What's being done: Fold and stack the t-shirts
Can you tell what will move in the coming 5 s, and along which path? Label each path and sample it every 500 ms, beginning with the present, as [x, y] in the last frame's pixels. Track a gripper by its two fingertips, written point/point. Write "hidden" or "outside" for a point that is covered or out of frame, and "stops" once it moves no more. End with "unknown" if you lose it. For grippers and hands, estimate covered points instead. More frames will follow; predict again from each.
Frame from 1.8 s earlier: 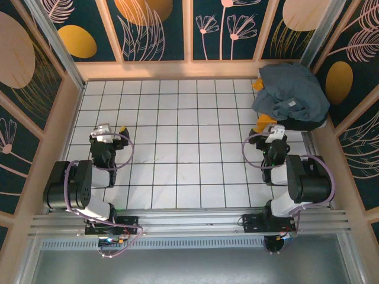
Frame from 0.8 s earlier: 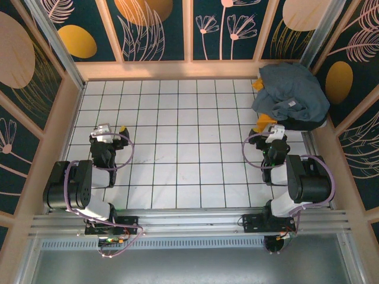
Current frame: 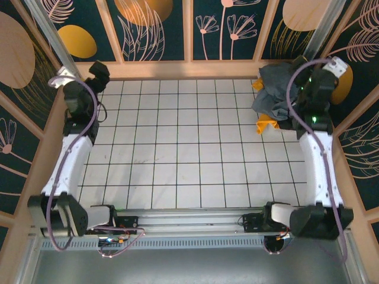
grey-blue t-shirt: [290, 93] [290, 93] [290, 93] [290, 93] [290, 93] [290, 93] [287, 87] [266, 72] [207, 99] [177, 123] [177, 123]
robot's left gripper: [83, 79]/[97, 64] [155, 97]/[167, 90] [159, 97]/[166, 93] [162, 94]/[170, 89] [164, 98]/[173, 94] [163, 102]/[171, 98] [164, 102]/[171, 98] [155, 101]/[162, 96] [117, 100]/[127, 93] [123, 130]/[133, 123] [126, 153]/[136, 142]
robot's right gripper: [303, 60]/[321, 75] [286, 92]/[297, 100] [302, 69]/[302, 69] [303, 52]/[313, 65] [280, 98]/[284, 117] [281, 103]/[282, 113] [290, 91]/[290, 92] [260, 27]/[261, 28] [147, 68]/[153, 71] [168, 97]/[181, 101] [218, 125]/[230, 131]

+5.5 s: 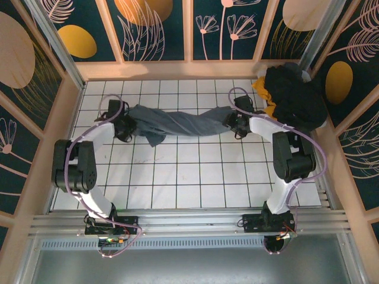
grey-blue t-shirt: [178, 123] [149, 118] [139, 121] [137, 123] [138, 123] [152, 115] [176, 108] [176, 120] [176, 128] stops
robot's left gripper: [133, 129]/[133, 128] [109, 74]/[109, 74] [111, 78]/[111, 78] [110, 81]/[111, 81] [111, 84]/[111, 84] [99, 77]/[99, 77] [91, 74]/[91, 73] [88, 81]/[88, 80] [118, 83]/[118, 83] [123, 88]/[123, 87] [123, 90]/[123, 90]
robot's right gripper: [227, 124]/[237, 130] [227, 121]/[236, 128] [195, 131]/[206, 136] [182, 126]/[188, 133] [184, 127]/[184, 127] [209, 81]/[209, 82] [247, 64]/[247, 64] [251, 88]/[251, 88] [234, 102]/[241, 110] [193, 148]/[205, 147] [196, 159]/[204, 157]

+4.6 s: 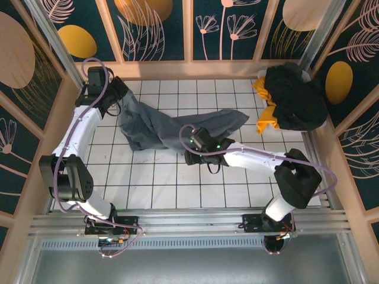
grey-blue t-shirt: [176, 129] [176, 129] [176, 129] [162, 121] [159, 103] [174, 116] [180, 126] stops
robot's left gripper: [123, 88]/[123, 87] [123, 90]/[123, 90] [122, 90]/[122, 90] [100, 78]/[100, 78] [63, 32]/[63, 32] [129, 59]/[136, 50] [123, 105]/[129, 99] [122, 156]/[126, 151] [128, 168]/[133, 162] [131, 172]/[136, 166] [127, 150]/[128, 150]
robot's right gripper: [190, 157]/[202, 154] [199, 158]/[202, 157] [200, 145]/[200, 145] [216, 120]/[216, 120] [253, 81]/[253, 81] [238, 86]/[246, 92] [232, 129]/[241, 133] [238, 140]/[246, 145] [237, 140]/[246, 145] [237, 139]/[246, 144] [241, 141]/[250, 146]

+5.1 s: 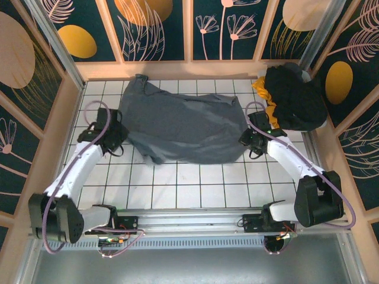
grey-blue t-shirt: [180, 124] [172, 126] [172, 126] [171, 127] [172, 129] [172, 131] [172, 127] [172, 117] [173, 95] [175, 102] [176, 107]
robot's left gripper: [122, 136]/[122, 136] [115, 126]/[115, 126] [116, 126]/[116, 126] [114, 126]/[114, 126] [113, 126]/[113, 126] [112, 126]/[113, 126] [114, 127]/[114, 127] [117, 124]/[117, 124] [105, 66]/[105, 66] [79, 64]/[79, 64] [110, 44]/[110, 44]
robot's right gripper: [244, 140]/[253, 146] [230, 146]/[240, 150] [229, 153]/[230, 153] [232, 143]/[232, 143] [228, 142]/[228, 142] [228, 151]/[240, 155] [223, 174]/[235, 175] [233, 153]/[233, 153] [262, 72]/[262, 72] [276, 79]/[276, 79] [258, 62]/[258, 62]

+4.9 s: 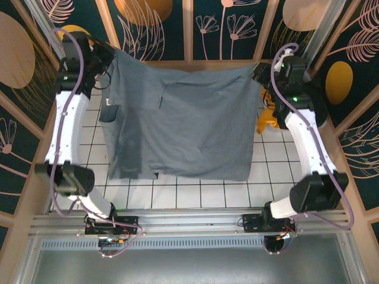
grey-blue t-shirt: [176, 122] [172, 47] [173, 105] [163, 116] [163, 117] [166, 122] [169, 126] [172, 130] stops
robot's left gripper: [109, 49]/[109, 48] [82, 12]/[82, 11] [101, 115]/[105, 107] [115, 142]/[121, 133] [124, 141]/[128, 134] [131, 159]/[136, 153] [127, 164]/[133, 156] [127, 193]/[134, 184] [127, 206]/[135, 198] [136, 190]/[137, 190] [132, 174]/[133, 174]
robot's right gripper: [258, 66]/[258, 66] [276, 34]/[276, 34] [253, 116]/[261, 122] [235, 141]/[243, 146] [222, 131]/[227, 133] [235, 148]/[241, 151] [239, 154]/[249, 158] [225, 149]/[237, 153] [221, 144]/[233, 148] [230, 150]/[240, 154] [248, 159]/[256, 164]

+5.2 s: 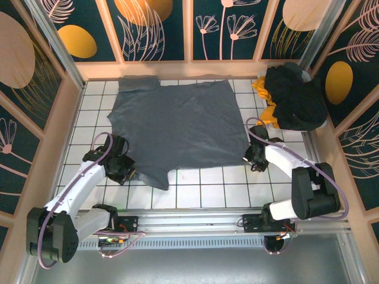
grey-blue t-shirt: [175, 128] [176, 130] [179, 134] [180, 127] [180, 121] [180, 119] [180, 119] [180, 118] [180, 118] [181, 121] [182, 124]
robot's left gripper: [132, 173]/[132, 172] [131, 174]/[131, 174] [128, 178]/[128, 178] [130, 141]/[131, 141] [129, 122]/[129, 122] [126, 122]/[127, 121] [126, 121]/[126, 121] [126, 118]/[127, 117] [126, 130]/[131, 124] [133, 142]/[133, 141] [132, 160]/[133, 158]
robot's right gripper: [248, 161]/[255, 166] [253, 162]/[253, 162] [256, 169]/[256, 169] [253, 156]/[253, 156] [251, 138]/[251, 138] [249, 132]/[249, 132] [247, 130]/[247, 130] [246, 128]/[247, 128] [243, 128]/[248, 130] [242, 141]/[243, 142] [248, 161]/[250, 162]

